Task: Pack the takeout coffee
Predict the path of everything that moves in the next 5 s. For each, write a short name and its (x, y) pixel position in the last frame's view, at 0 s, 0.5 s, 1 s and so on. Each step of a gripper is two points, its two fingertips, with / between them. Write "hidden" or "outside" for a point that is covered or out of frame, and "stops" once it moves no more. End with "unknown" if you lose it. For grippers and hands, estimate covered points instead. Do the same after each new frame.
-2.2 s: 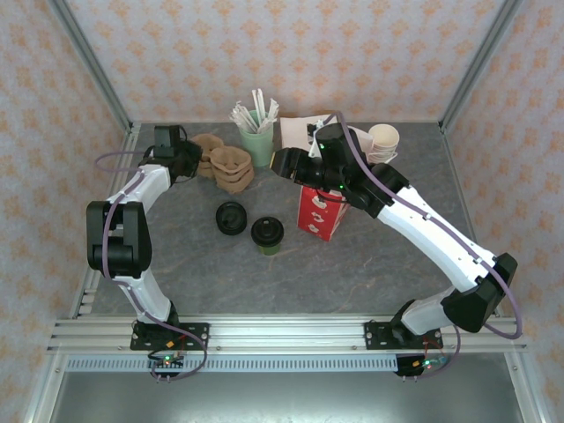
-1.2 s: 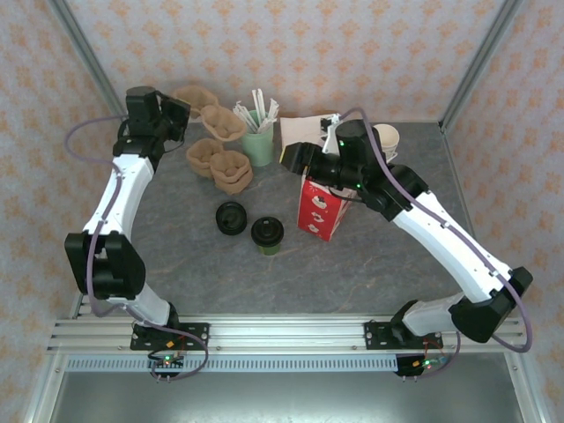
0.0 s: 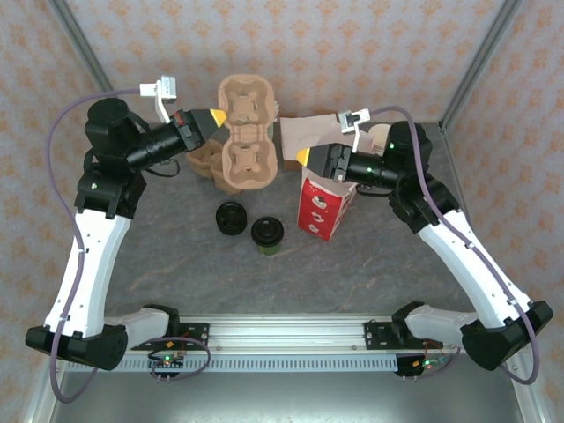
brown pulp cup carrier: (248, 131) (270, 131) (273, 132) (278, 133) (279, 135) (283, 137) (287, 138) (290, 155) (293, 175) (290, 184) (287, 190)
robot's left gripper: (223, 114)/(223, 114) (244, 113)/(244, 113) (248, 113)/(248, 113) (252, 113)/(252, 113) (254, 116)/(254, 116) (254, 116)/(254, 116) (243, 122)/(254, 122) (228, 134)/(255, 152) (261, 148)/(280, 178) (285, 175)/(295, 204) (282, 176)/(291, 201)
robot's right gripper: (298, 155)/(303, 156) (293, 169)/(297, 166) (299, 174)/(302, 169) (298, 175)/(302, 170) (299, 172)/(304, 167) (300, 172)/(302, 169) (304, 171)/(304, 170) (319, 178)/(319, 178) (318, 198)/(318, 199) (308, 204)/(308, 204) (307, 207)/(307, 207)

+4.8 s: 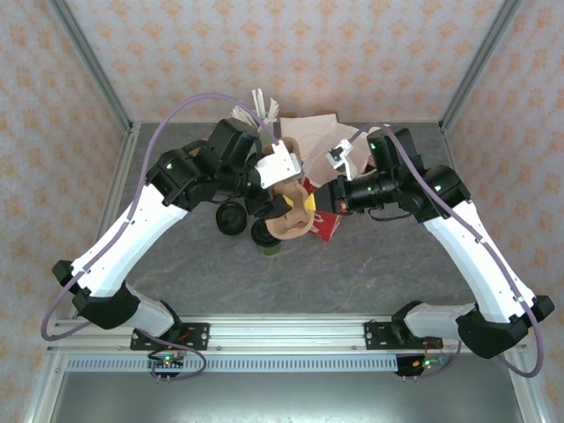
brown pulp cup carrier: (287, 189) (285, 191) (285, 192) (285, 192) (285, 187) (285, 178) (288, 175) (290, 175) (295, 173) (307, 179) (316, 200)
red and white paper bag: (332, 184) (332, 184) (332, 184) (332, 184) (332, 184) (332, 184) (332, 184) (331, 184) (328, 185) (330, 202) (328, 225)
robot's left gripper: (281, 177)/(291, 203) (282, 174)/(292, 202) (284, 179)/(292, 202) (286, 187)/(290, 199) (283, 176)/(288, 188) (283, 167)/(290, 177) (287, 164)/(294, 174) (289, 164)/(295, 174) (291, 161)/(297, 170) (313, 172)/(317, 181) (319, 191)/(323, 199)
robot's right gripper: (308, 206)/(308, 206) (307, 209)/(307, 209) (306, 209)/(307, 209) (307, 209)/(307, 209) (321, 194)/(328, 194) (376, 175)/(395, 183) (358, 170)/(377, 184) (354, 169)/(366, 179) (355, 176)/(355, 177) (353, 190)/(354, 190) (352, 206)/(352, 206)

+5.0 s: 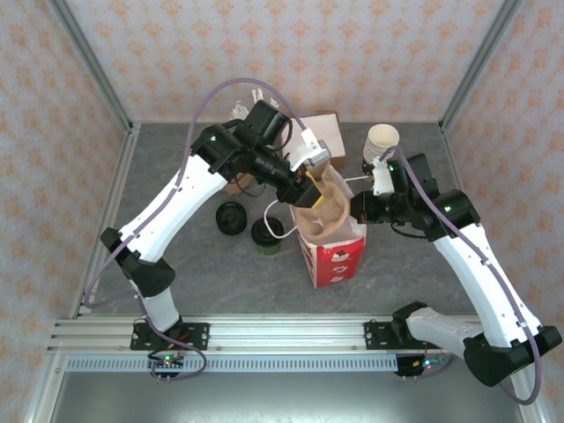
brown pulp cup carrier: (316, 202) (314, 204) (313, 205) (312, 209) (314, 208) (321, 209) (325, 208) stops
robot's left gripper: (319, 193)/(323, 200) (320, 205)/(324, 212) (317, 205)/(321, 212) (312, 213)/(317, 219) (315, 211)/(321, 218) (319, 205)/(327, 210) (320, 207)/(330, 211) (320, 204)/(330, 209) (319, 205)/(330, 210) (317, 200)/(328, 205) (316, 199)/(327, 204)
robot's right gripper: (351, 207)/(352, 207) (349, 209)/(350, 209) (345, 215)/(346, 215) (344, 216)/(353, 215) (351, 210)/(367, 212) (363, 218)/(381, 221) (366, 227)/(384, 232) (367, 226)/(384, 232) (369, 217)/(387, 223) (368, 218)/(379, 223) (361, 226)/(365, 228)

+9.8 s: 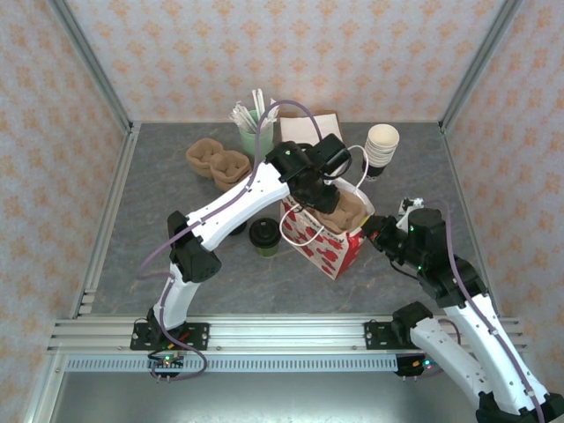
brown pulp cup carrier: (328, 204) (327, 206) (326, 207) (323, 210) (324, 212) (324, 212) (325, 214) (326, 214) (328, 214) stops
robot's left gripper: (318, 201)/(329, 206) (317, 201)/(328, 205) (317, 203)/(327, 208) (314, 207)/(324, 213) (318, 208)/(328, 215) (319, 207)/(329, 215) (321, 209)/(331, 217) (321, 208)/(331, 215) (320, 204)/(331, 212) (321, 206)/(330, 215) (325, 209)/(333, 219)
robot's right gripper: (362, 222)/(362, 222) (366, 225)/(366, 225) (364, 225)/(366, 227) (374, 206)/(382, 210) (360, 186)/(370, 189) (349, 188)/(362, 190) (346, 192)/(363, 193) (350, 193)/(368, 192) (348, 191)/(364, 191) (364, 189)/(365, 189) (371, 192)/(371, 192)

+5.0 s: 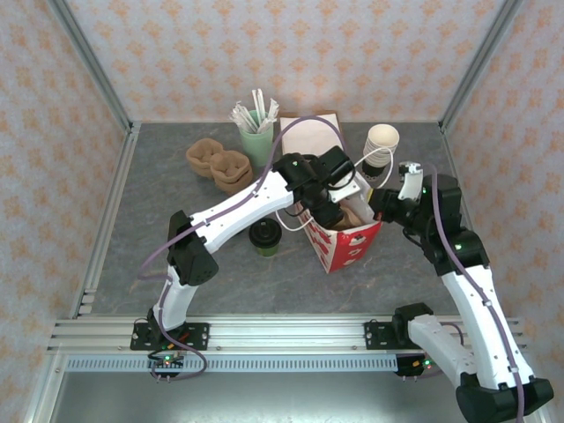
brown pulp cup carrier: (332, 215) (336, 219) (340, 220) (343, 222) (334, 225) (327, 227) stops
robot's left gripper: (325, 209)/(333, 219) (327, 213)/(334, 224) (326, 217)/(332, 228) (326, 219)/(333, 231) (326, 213)/(336, 229) (332, 203)/(344, 222) (327, 169)/(346, 186) (267, 169)/(292, 179) (221, 178)/(256, 187) (226, 189)/(258, 198) (226, 204)/(258, 209)
robot's right gripper: (371, 192)/(371, 192) (370, 200)/(370, 200) (370, 202)/(370, 202) (371, 204)/(371, 204) (373, 207)/(373, 208) (372, 211)/(372, 211) (370, 210)/(371, 210) (361, 200)/(369, 205) (364, 193)/(382, 201) (358, 185)/(379, 193) (353, 193)/(367, 198)

